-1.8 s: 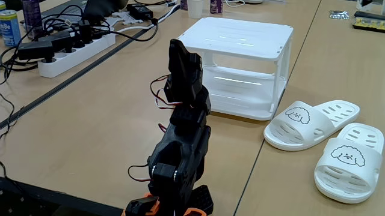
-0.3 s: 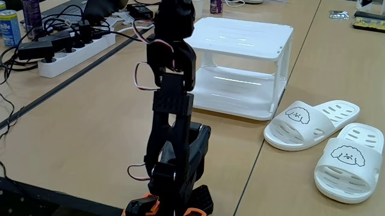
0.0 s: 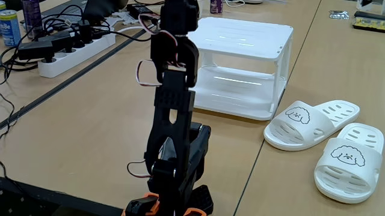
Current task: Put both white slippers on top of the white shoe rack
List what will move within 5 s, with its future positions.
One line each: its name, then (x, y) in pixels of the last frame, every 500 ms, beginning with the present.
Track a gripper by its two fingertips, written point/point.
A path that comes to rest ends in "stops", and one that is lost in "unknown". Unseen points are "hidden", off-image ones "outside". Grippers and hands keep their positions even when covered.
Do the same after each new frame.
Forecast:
white slipper with dog drawing: (311, 125) (311, 125) (311, 125) (311, 125) (311, 125) (311, 125) (311, 125) (311, 125) (314, 119) (331, 89) (314, 45)
gripper: outside outside outside (268, 60)/(262, 71) (267, 101)/(260, 113) (278, 101)/(273, 113) (286, 110)/(280, 121) (295, 114)/(289, 125) (301, 113)/(298, 120) (308, 90)/(307, 92) (328, 20)/(328, 22)

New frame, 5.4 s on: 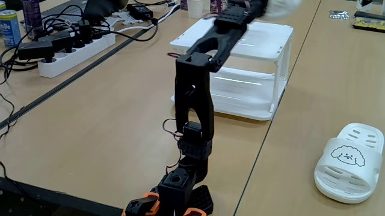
white slipper with dog drawing: (282, 2) (217, 3) (207, 7) (213, 13) (210, 20) (207, 25) stops
gripper: outside outside outside (215, 1)/(213, 5) (214, 7)/(212, 15) (201, 10)/(198, 20) (203, 17)/(200, 27) (229, 4)/(226, 15) (351, 101)/(344, 112) (354, 143)/(345, 157) (350, 159)/(338, 172)

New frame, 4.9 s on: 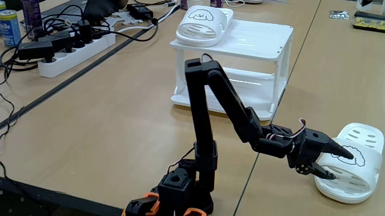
white slipper with dog drawing: (350, 163) (349, 160) (343, 152) (341, 148) (341, 148) (349, 140) (359, 113) (359, 55) (287, 26) (261, 22) (257, 23)
gripper: (354, 160)/(342, 173) (345, 150)/(333, 163) (324, 127)/(315, 141) (317, 125)/(308, 139) (329, 129)/(320, 143) (331, 127)/(329, 129) (345, 99)/(344, 100) (346, 33)/(345, 34) (278, 13)/(277, 14) (255, 14)/(254, 16) (254, 11)/(254, 13)

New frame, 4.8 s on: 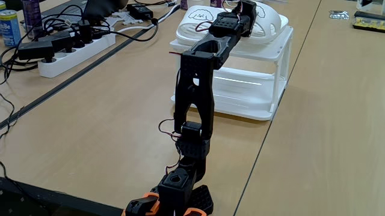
white slipper with dog drawing: (258, 23) (256, 23) (255, 27) (254, 30) stops
gripper: (254, 11)/(254, 13) (253, 12)/(253, 13) (253, 13)/(252, 16) (253, 13)/(249, 24) (267, 23)/(263, 35) (275, 25)/(270, 36) (267, 19)/(262, 31) (278, 24)/(278, 25) (285, 43)/(285, 44) (290, 37)/(290, 37) (279, 34)/(279, 35)

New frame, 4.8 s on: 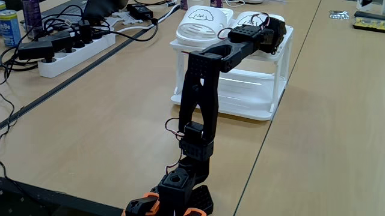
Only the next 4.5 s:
gripper: (284, 35)/(284, 36) (284, 35)/(283, 36) (284, 11)/(283, 12) (282, 43)/(282, 43) (250, 21)/(250, 22) (205, 8)/(206, 8) (181, 39)/(181, 38) stops

